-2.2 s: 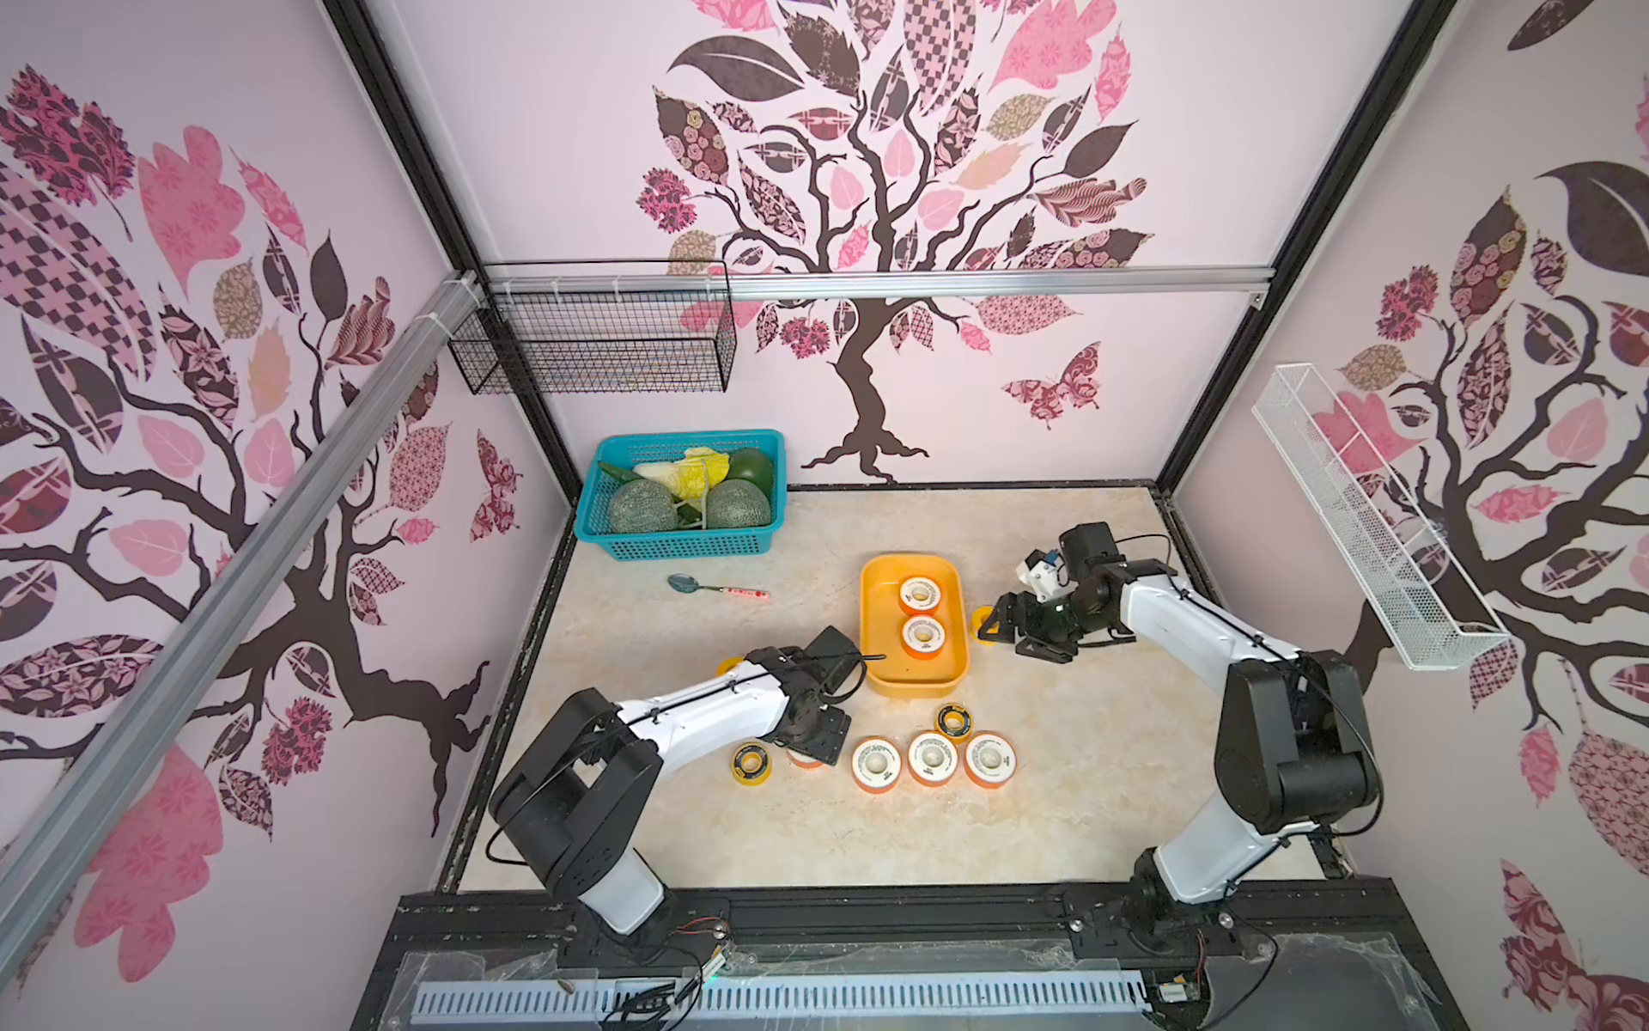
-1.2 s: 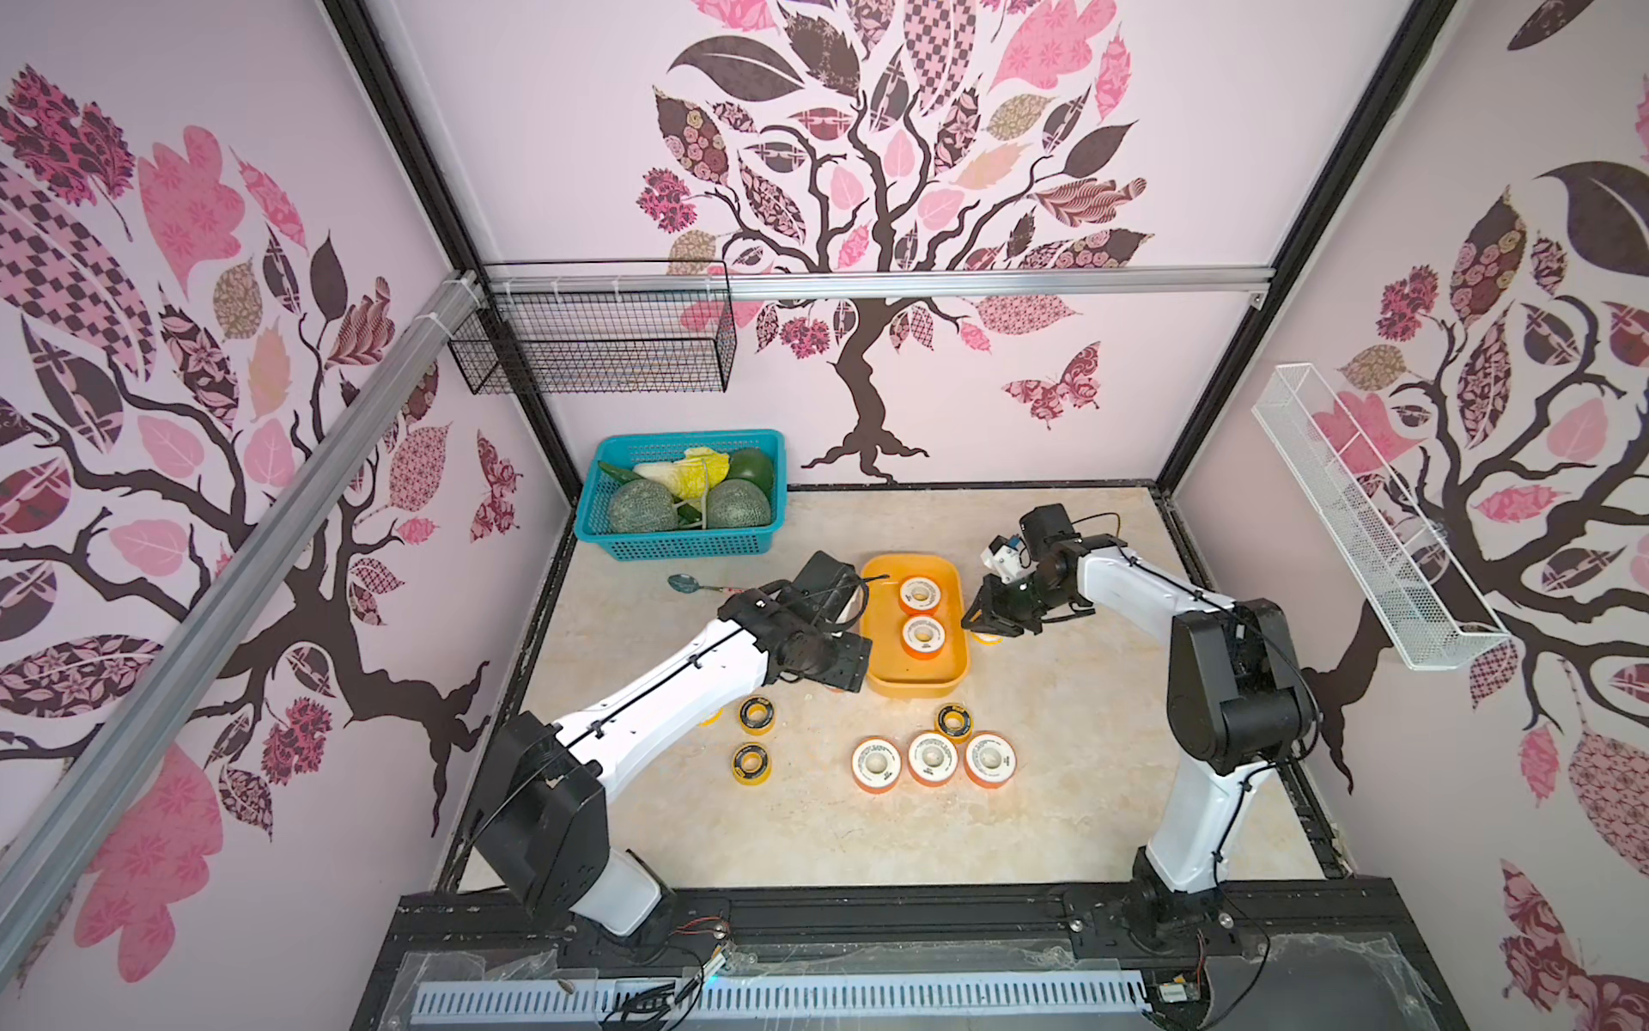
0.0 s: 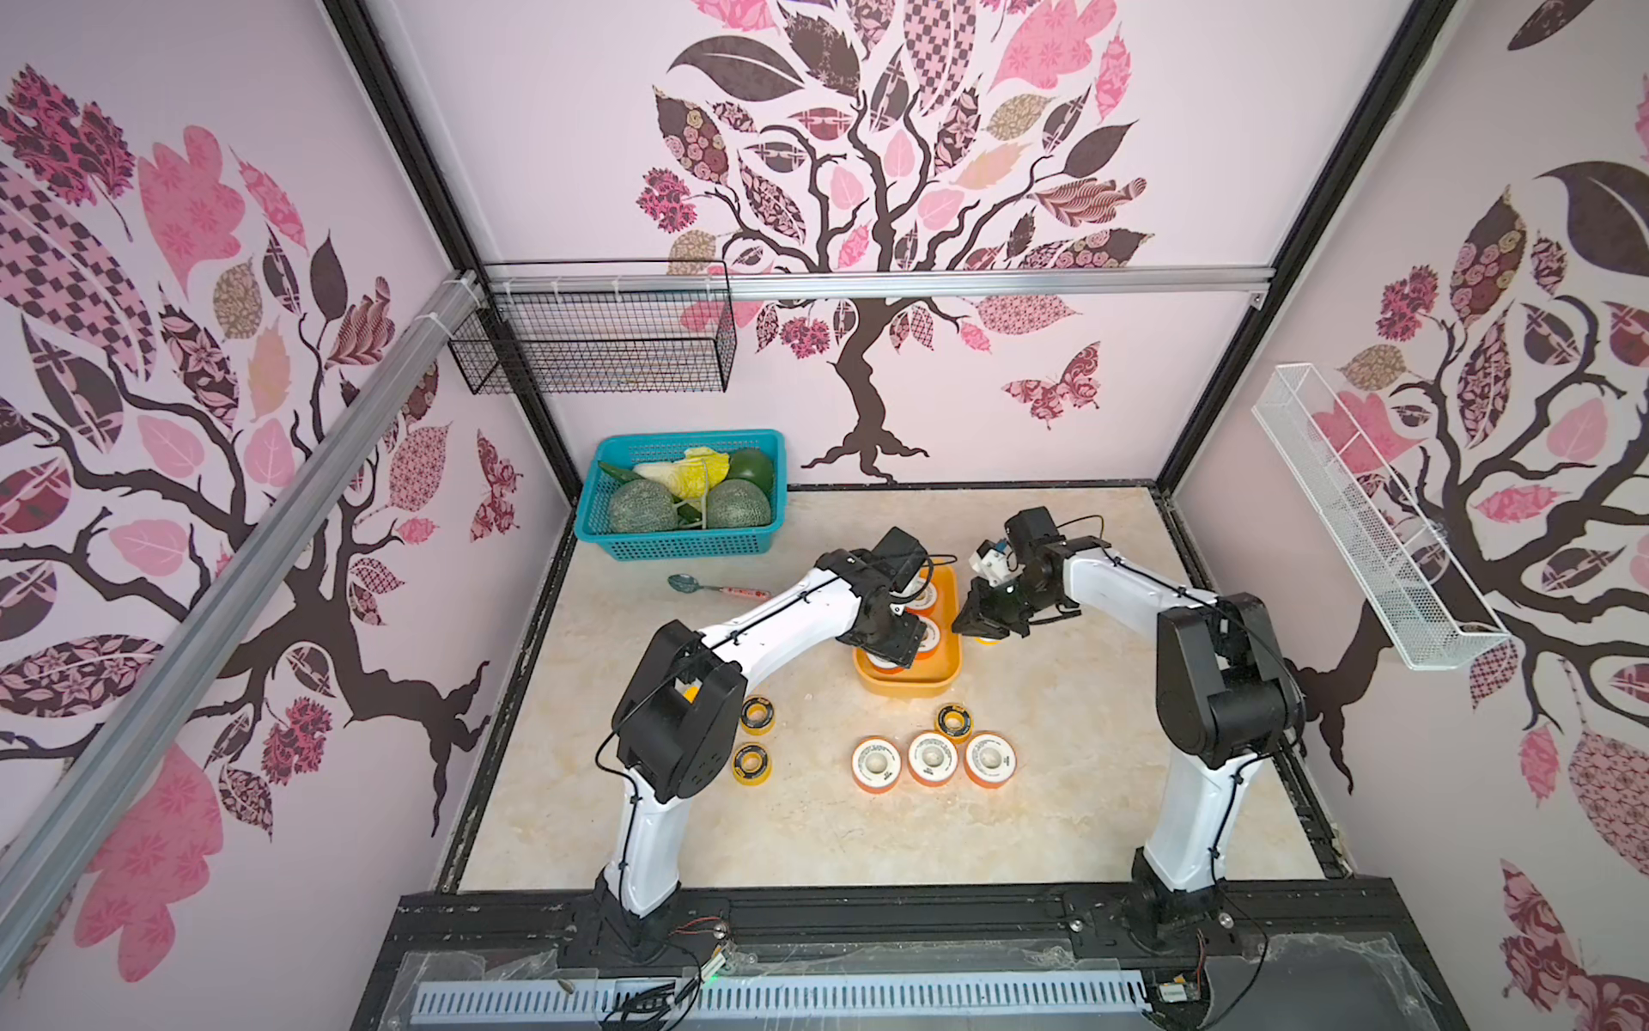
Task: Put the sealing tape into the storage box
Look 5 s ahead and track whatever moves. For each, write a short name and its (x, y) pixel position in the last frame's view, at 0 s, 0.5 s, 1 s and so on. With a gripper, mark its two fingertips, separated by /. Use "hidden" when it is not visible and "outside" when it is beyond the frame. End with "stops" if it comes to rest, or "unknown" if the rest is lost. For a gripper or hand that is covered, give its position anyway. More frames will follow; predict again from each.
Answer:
white and orange tape roll: (886, 652) (886, 655) (886, 657) (888, 658) (895, 662) (903, 664) (911, 665) stops
robot's left gripper: (867, 637)/(908, 653) (863, 637)/(902, 657) (865, 645)/(903, 665) (868, 650)/(906, 670) (875, 654)/(913, 674) (882, 657)/(921, 676) (886, 656)/(931, 676) (896, 658)/(940, 674) (893, 653)/(938, 669) (847, 590)/(896, 603) (753, 605)/(805, 608)
robot's right gripper: (951, 629)/(957, 631) (951, 629)/(957, 631) (949, 628)/(955, 630) (949, 629)/(954, 631) (949, 629)/(954, 631) (949, 629)/(954, 631) (949, 629)/(954, 631) (949, 629)/(954, 631) (949, 629)/(956, 632) (955, 601)/(980, 609) (997, 597)/(1026, 605)

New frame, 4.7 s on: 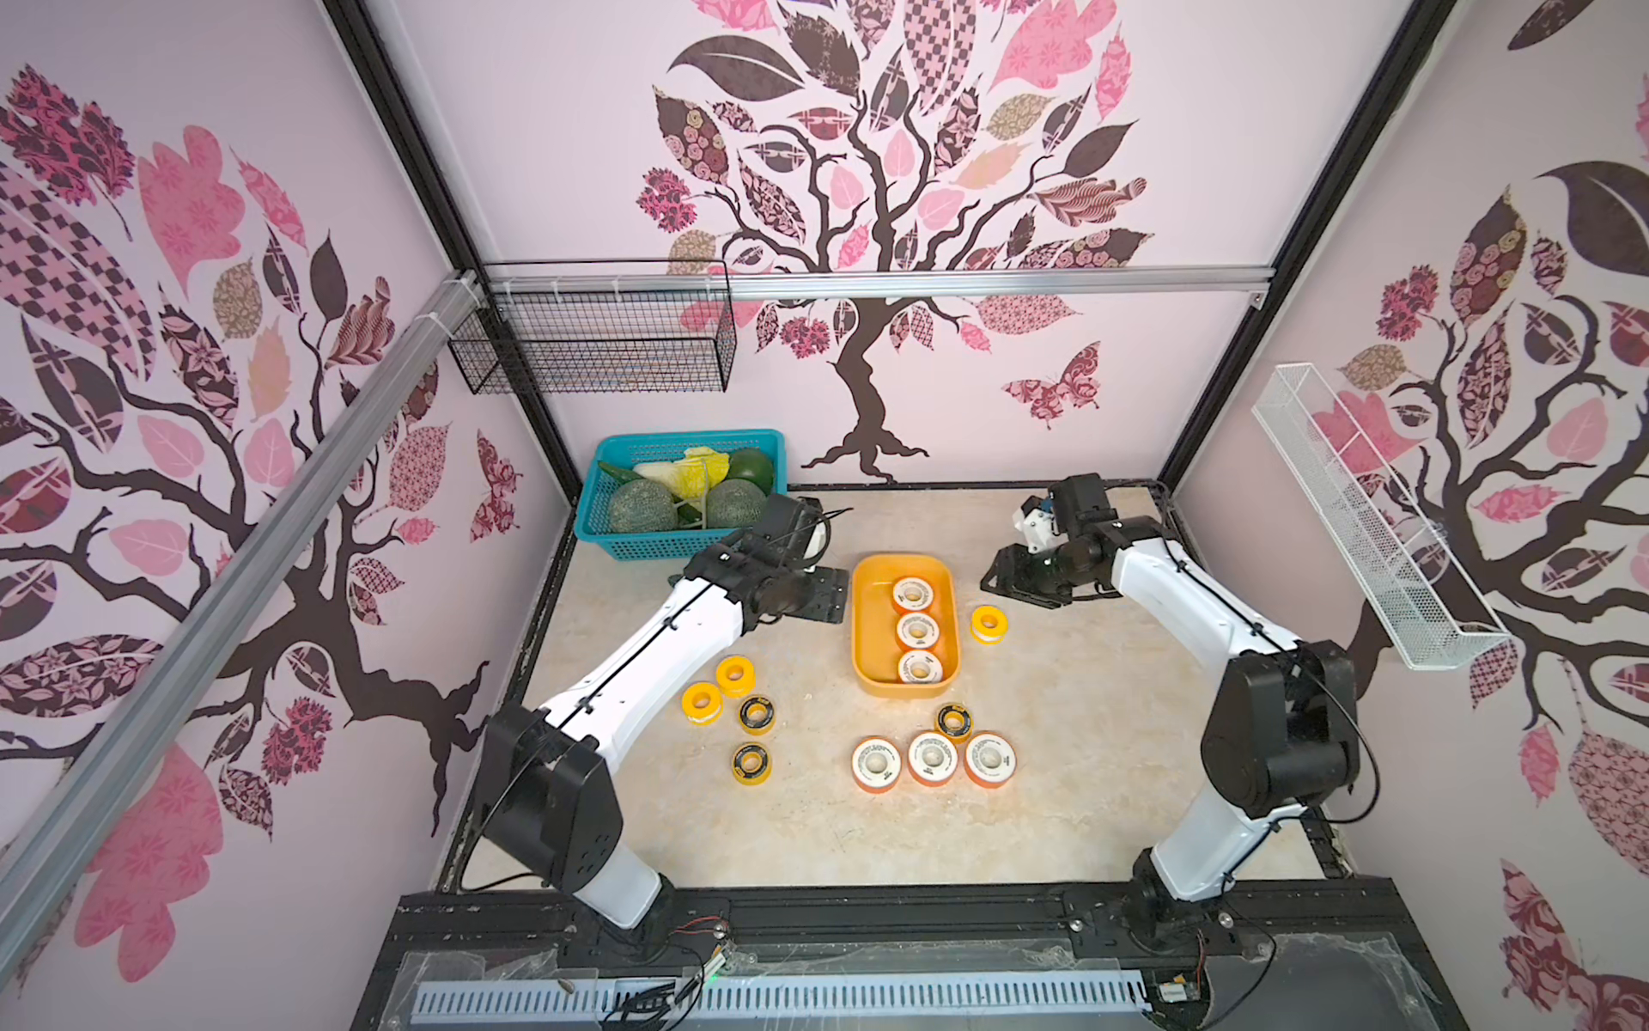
robot's left gripper: (792, 588)/(844, 597) (740, 632)/(791, 633) stops
robot's right gripper: (981, 586)/(1009, 594) (1002, 620)/(1032, 626) (982, 673)/(1014, 676) (952, 705)/(992, 695) (934, 724)/(973, 709) (932, 723)/(970, 708) (932, 727)/(972, 713) (936, 733)/(973, 720) (938, 728)/(972, 717) (960, 719)/(994, 711) (984, 675)/(1019, 674)

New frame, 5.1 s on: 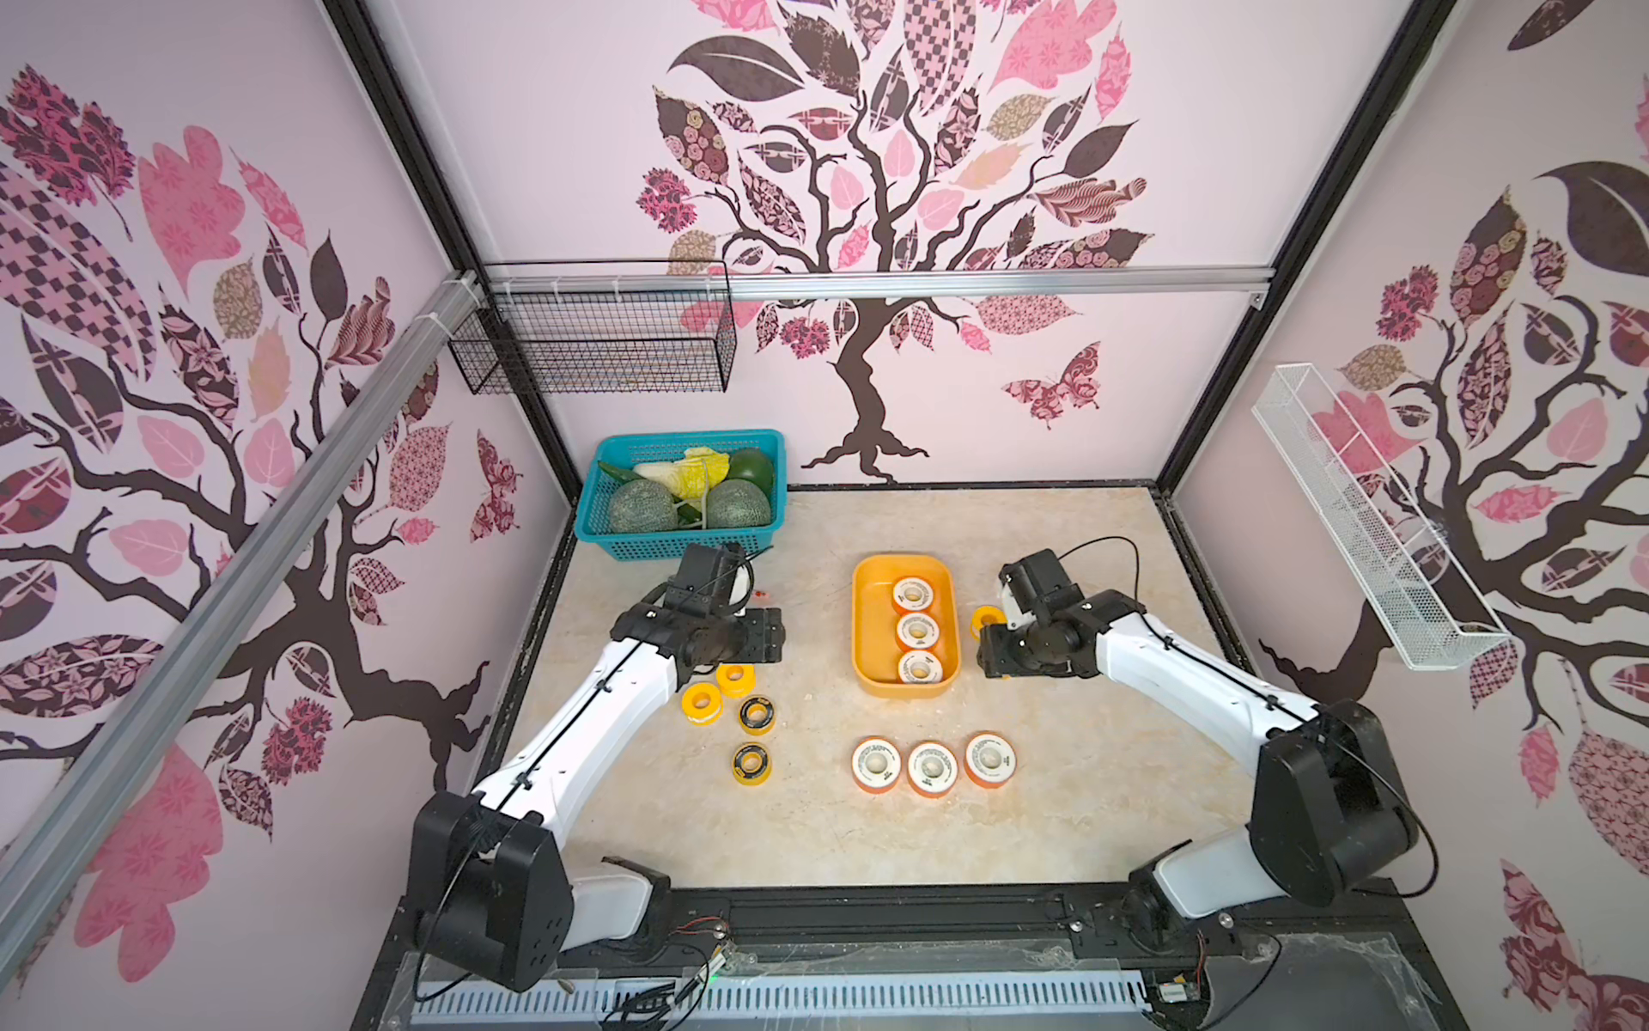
robot's left gripper: (733, 636)/(784, 635) (735, 637)/(785, 637) (796, 638)/(829, 630) (836, 640)/(847, 636) (846, 642)/(855, 638) (847, 643)/(856, 640) (847, 644)/(856, 640) (847, 645)/(856, 641) (843, 645)/(856, 640) (796, 613)/(828, 607) (722, 671)/(764, 662)
robot's right gripper: (979, 660)/(1014, 659) (927, 603)/(958, 603) (887, 583)/(915, 582) (869, 590)/(896, 589) (866, 590)/(893, 589) (863, 591)/(890, 589) (860, 594)/(889, 592) (859, 592)/(891, 589) (856, 586)/(889, 584) (921, 554)/(955, 560) (984, 591)/(1017, 602)

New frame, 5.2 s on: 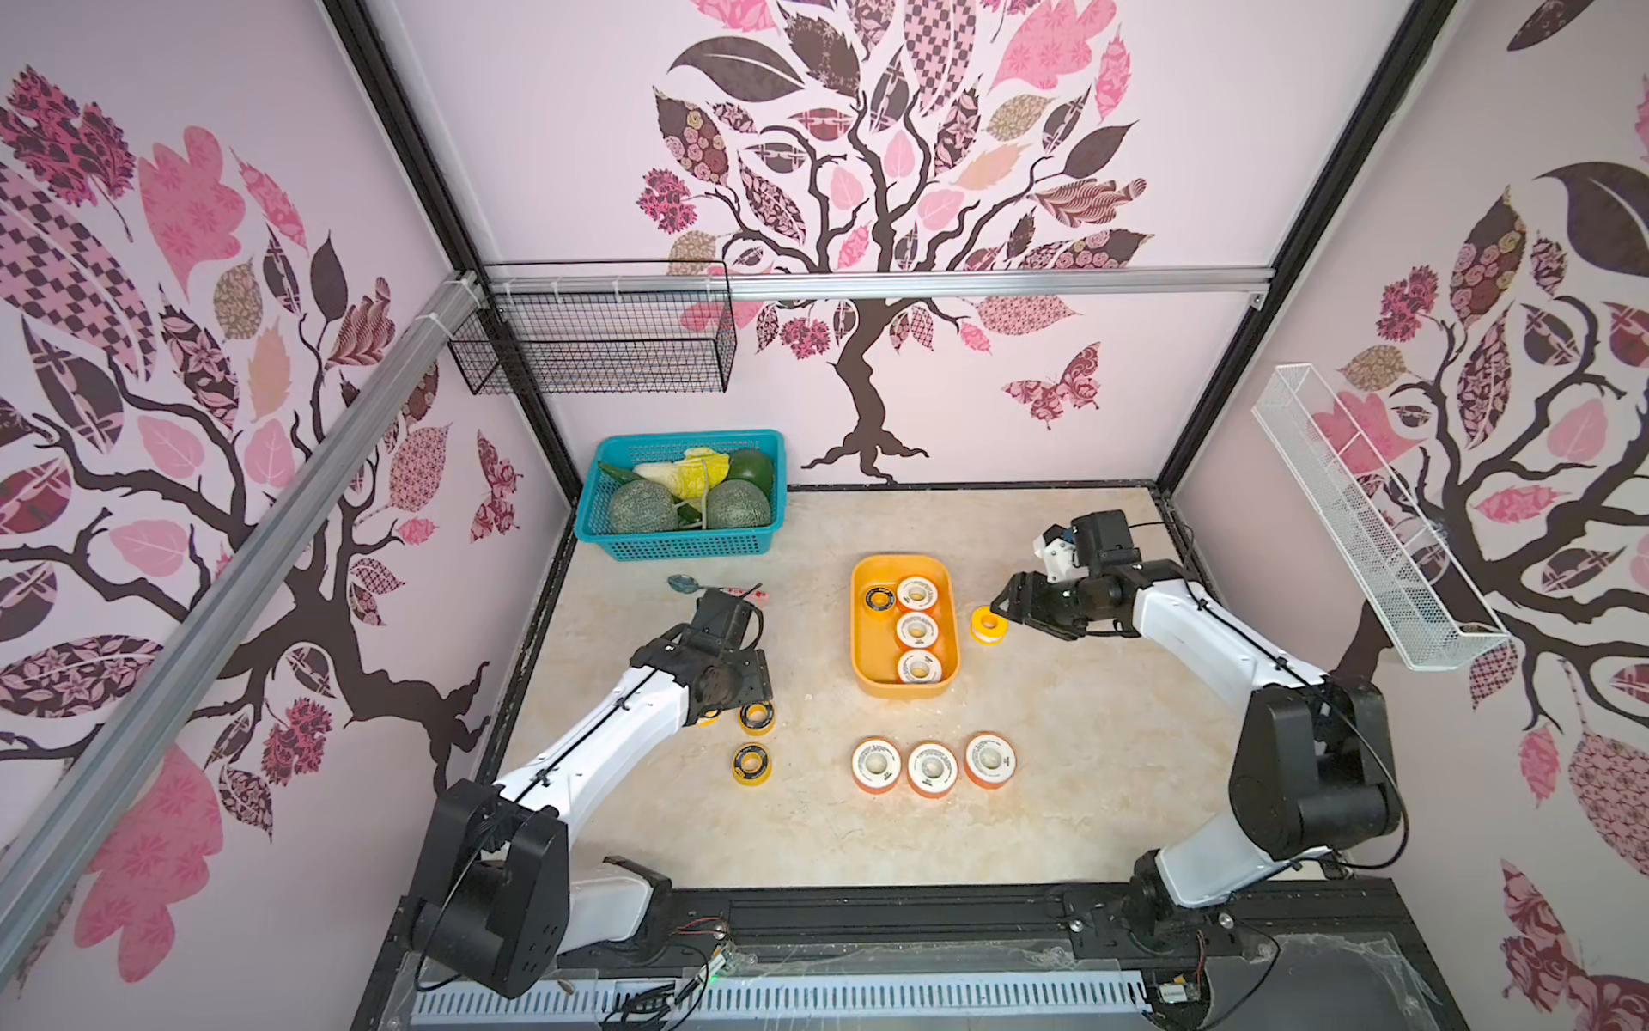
black and yellow tape roll: (755, 714) (755, 714) (755, 714) (755, 714) (757, 705) (774, 672) (831, 621) hidden hidden hidden hidden
robot's left gripper: (716, 691)/(762, 681) (723, 714)/(774, 709) (729, 713)/(779, 710) (737, 710)/(776, 708) (738, 709)/(774, 707) (755, 664)/(791, 663) (817, 609)/(853, 614) (857, 600)/(891, 607) (862, 603)/(894, 612) stops
robot's right gripper: (991, 607)/(1024, 620) (988, 613)/(1020, 625) (988, 613)/(1020, 625) (988, 613)/(1020, 626) (987, 613)/(1020, 626) (987, 614)/(1020, 627) (987, 622)/(1020, 635) (988, 639)/(1021, 652) stops

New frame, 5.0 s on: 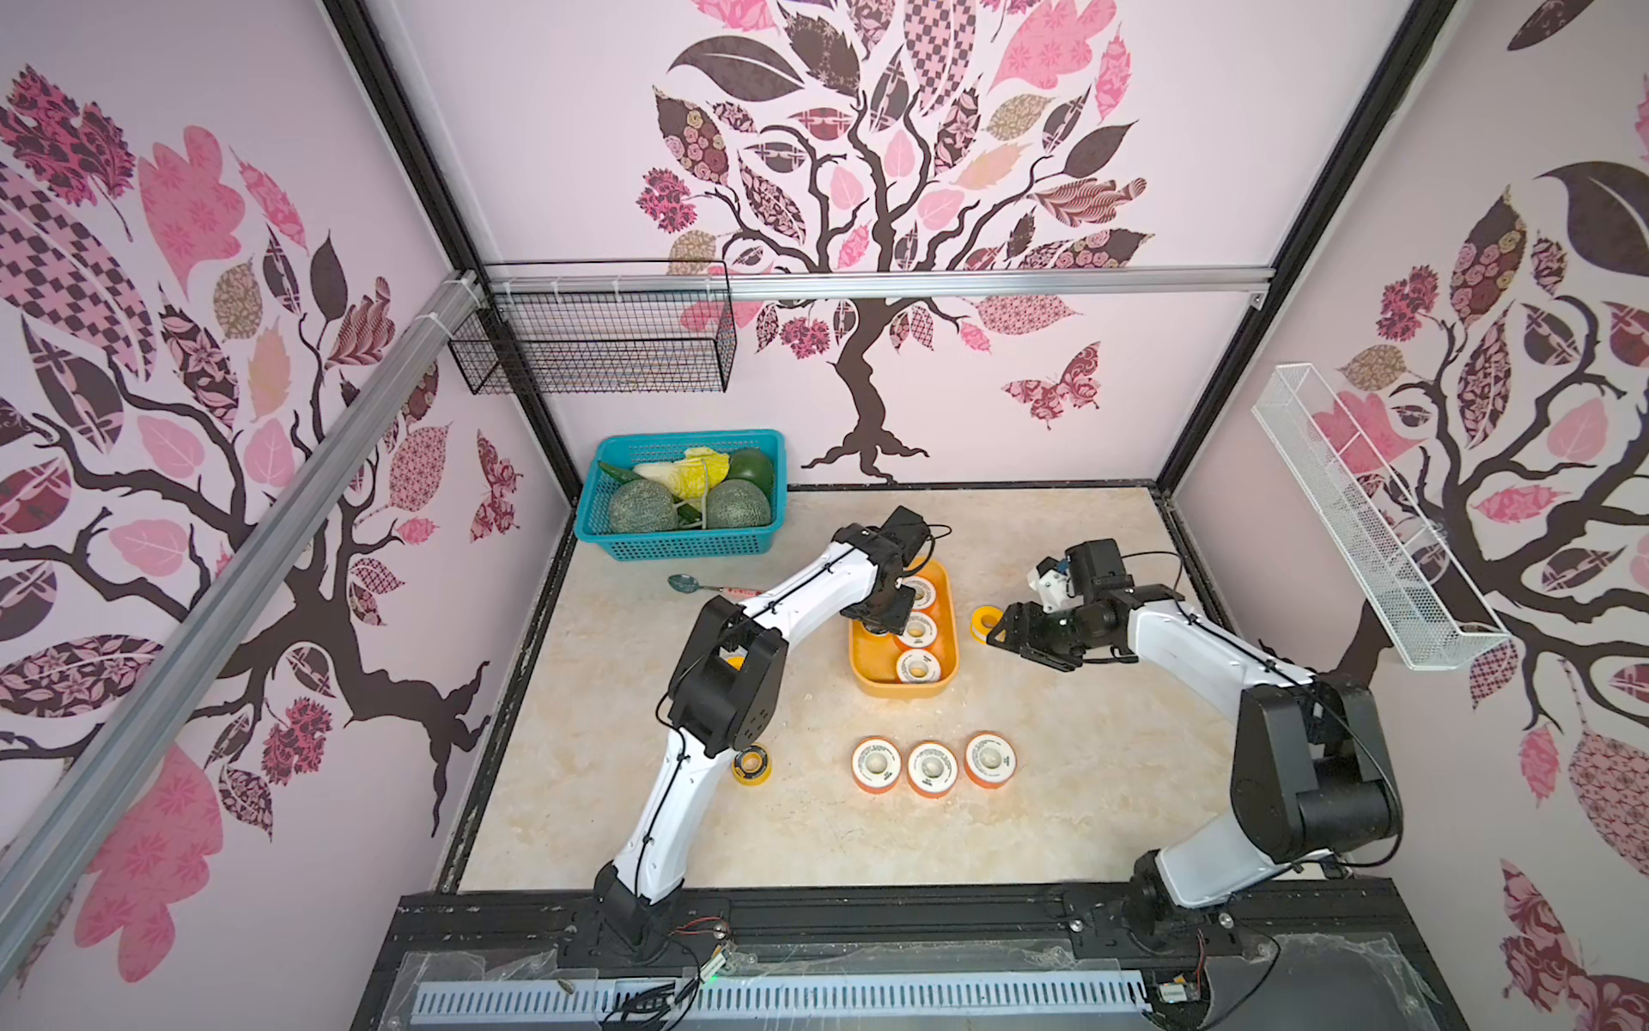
robot's left gripper: (861, 611)/(892, 621) (860, 610)/(893, 621) (858, 609)/(895, 621) (853, 591)/(891, 603) (759, 593)/(801, 593) (713, 681)/(759, 679) (668, 684)/(715, 671) (650, 681)/(697, 663) (633, 684)/(679, 661) stops
robot's right gripper: (988, 640)/(1021, 653) (988, 640)/(1021, 653) (988, 640)/(1021, 653) (987, 640)/(1020, 653) (974, 637)/(1006, 645) (964, 646)/(997, 652) (897, 698)/(929, 681) (791, 759)/(821, 721) (744, 786)/(774, 740) stops

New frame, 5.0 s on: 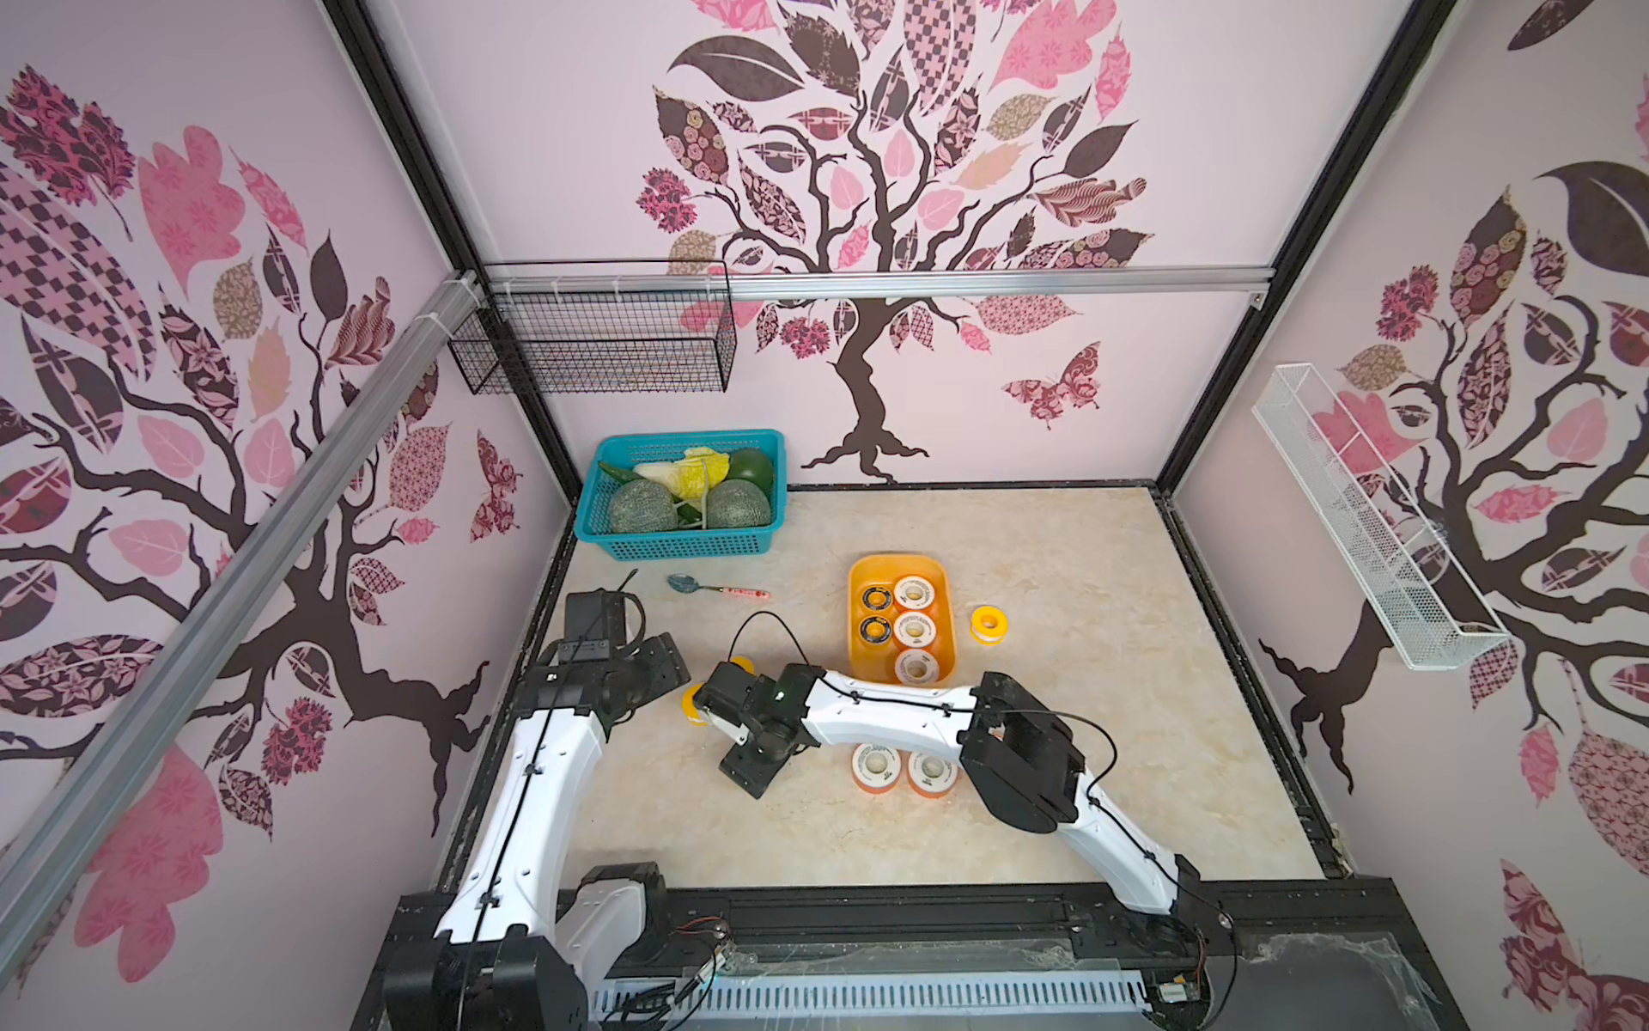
robot's right gripper: (740, 783)/(768, 745) (760, 760)/(784, 735) (778, 722)/(804, 701) (823, 632)/(849, 624) (859, 626)/(888, 620) (864, 648)/(892, 639) (858, 666)/(887, 654) (860, 668)/(888, 656) (859, 674)/(892, 659) (859, 674)/(893, 658) (873, 642)/(909, 632)

